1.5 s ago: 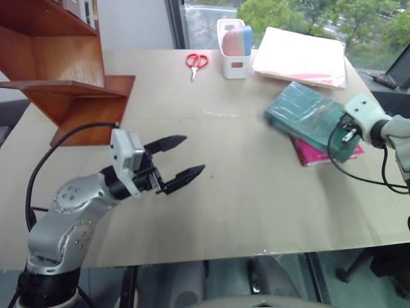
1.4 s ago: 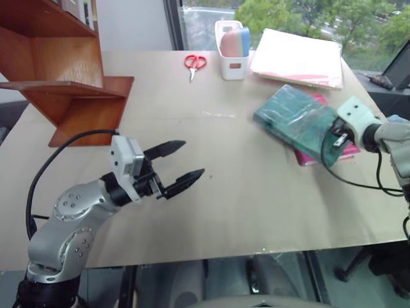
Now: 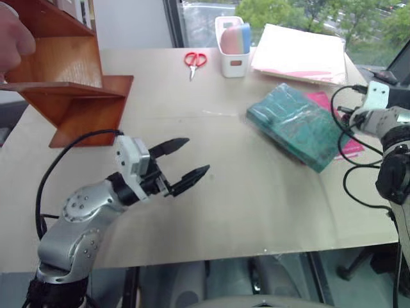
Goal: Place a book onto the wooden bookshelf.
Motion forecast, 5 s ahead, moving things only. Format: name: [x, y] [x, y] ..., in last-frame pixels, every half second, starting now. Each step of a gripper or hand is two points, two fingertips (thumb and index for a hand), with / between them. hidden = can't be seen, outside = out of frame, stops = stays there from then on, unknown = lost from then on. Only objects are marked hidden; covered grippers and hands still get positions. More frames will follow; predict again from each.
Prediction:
teal book: [297, 126] [299, 127] [301, 128] [304, 128] [304, 128] [303, 127] [298, 126] [289, 125] [280, 124] [277, 123] [267, 124]
pink book: [322, 127] [322, 127] [322, 127] [322, 127] [322, 127] [321, 127] [316, 126] [307, 127] [299, 127] [295, 127] [285, 128]
right gripper: [336, 121]/[337, 125] [341, 124]/[342, 129] [347, 129]/[347, 133] [352, 128]/[353, 131] [359, 120]/[360, 123] [361, 116]/[361, 120] [346, 128]/[347, 131] [336, 128]/[337, 131] [326, 128]/[326, 131] [320, 121]/[321, 123] [309, 117]/[310, 120]
human hand: [14, 64]/[31, 51] [34, 84]/[33, 90] [46, 107]/[27, 135] [27, 109]/[9, 141] outside outside outside outside outside outside outside

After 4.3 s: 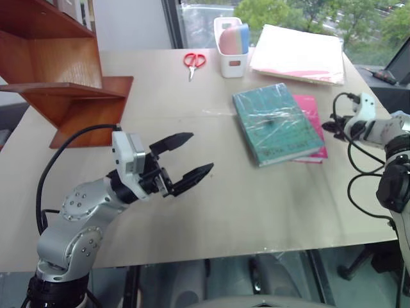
teal book: [277, 123] [277, 123] [253, 126] [223, 133] [211, 137] [209, 137] [209, 137] [212, 136] [215, 135] [204, 99] [191, 54]
pink book: [295, 127] [294, 128] [272, 129] [244, 132] [234, 133] [233, 133] [233, 133] [235, 133] [237, 133] [235, 134] [233, 135]
left gripper: [193, 133]/[213, 164] [193, 135]/[213, 166] [187, 139]/[207, 169] [170, 147]/[191, 175] [166, 148]/[187, 175] [167, 149]/[185, 174] [150, 154]/[168, 165] [172, 149]/[180, 159] [195, 143]/[191, 153] [174, 106]/[175, 116] [149, 61]/[155, 71]
right gripper: [322, 124]/[322, 127] [317, 115]/[318, 118] [297, 120]/[298, 123] [269, 124]/[269, 127] [285, 110]/[285, 112] [283, 142]/[272, 173] [300, 149]/[284, 181] [297, 147]/[280, 181] [293, 146]/[276, 180] [296, 122]/[278, 157] [300, 94]/[282, 129]

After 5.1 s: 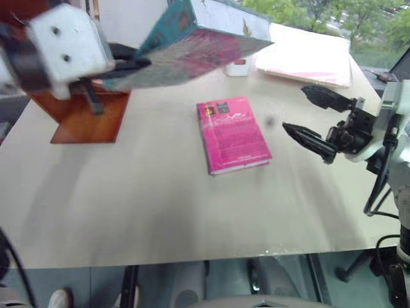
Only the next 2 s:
teal book: [188, 45] [116, 57] [66, 68] [62, 71] [63, 71]
left gripper: [143, 51]/[151, 62] [77, 55]/[83, 67] [33, 64]/[37, 76] [23, 62]/[35, 94] [24, 58]/[45, 105]
right gripper: [301, 88]/[283, 124] [281, 87]/[264, 125] [272, 86]/[254, 128] [262, 69]/[244, 114] [255, 60]/[238, 103]

